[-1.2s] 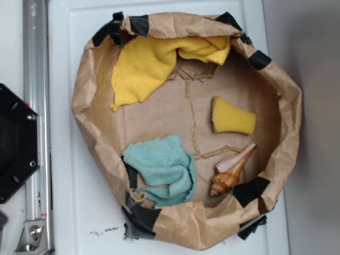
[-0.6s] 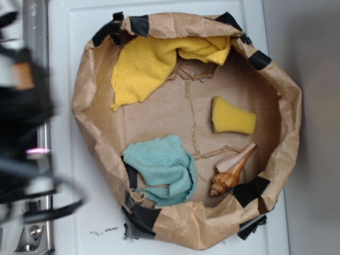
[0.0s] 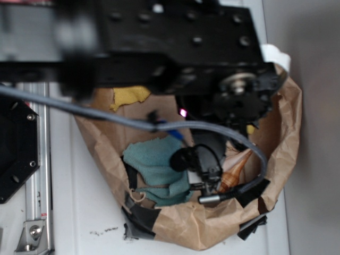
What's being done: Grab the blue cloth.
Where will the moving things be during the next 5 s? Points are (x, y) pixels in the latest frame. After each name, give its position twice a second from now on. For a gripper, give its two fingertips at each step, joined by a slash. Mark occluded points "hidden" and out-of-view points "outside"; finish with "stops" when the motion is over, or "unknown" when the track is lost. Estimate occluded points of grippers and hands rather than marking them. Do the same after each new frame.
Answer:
blue cloth: (162, 169) (162, 170) (164, 172) (163, 172) (162, 172) (162, 172) (164, 175) (166, 179) (167, 181) (166, 174) (161, 142)
black robot gripper: (197, 88)/(194, 126) (192, 125)/(185, 163) (181, 154)/(177, 189) (167, 148)/(165, 183) (160, 122)/(158, 159) (175, 120)/(167, 158) (179, 137)/(170, 173) (178, 154)/(170, 185) (173, 165)/(169, 179) (167, 153)/(165, 163) (155, 123)/(154, 133)

